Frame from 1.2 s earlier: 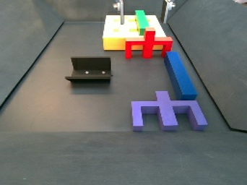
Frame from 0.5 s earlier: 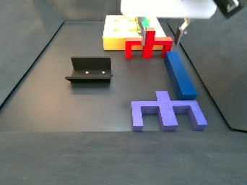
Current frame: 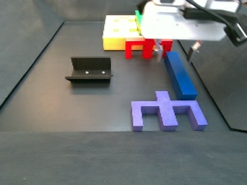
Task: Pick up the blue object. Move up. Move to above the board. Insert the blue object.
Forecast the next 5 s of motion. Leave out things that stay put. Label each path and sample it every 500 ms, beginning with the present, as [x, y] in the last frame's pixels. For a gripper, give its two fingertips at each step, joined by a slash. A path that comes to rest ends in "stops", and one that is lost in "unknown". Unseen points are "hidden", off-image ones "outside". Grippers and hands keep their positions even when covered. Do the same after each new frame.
long blue block: [180, 75] [180, 75] [180, 75] [180, 75] [180, 75] [180, 74] [181, 69] [185, 54] [188, 42] hidden hidden
gripper: [159, 60]/[187, 61] [163, 70]/[190, 71] [163, 74]/[190, 75] [164, 73]/[192, 74] [170, 73]/[183, 73] [170, 71]/[183, 71] [171, 68]/[183, 69] [170, 60]/[183, 62] [182, 23]/[197, 25] outside outside

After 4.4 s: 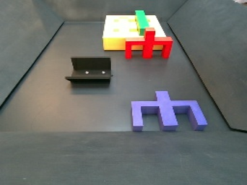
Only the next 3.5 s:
long blue block: hidden hidden hidden hidden hidden [121, 3] [119, 13] [121, 20]
gripper: outside outside outside outside outside outside [112, 11]/[121, 12] [118, 19]/[127, 19]

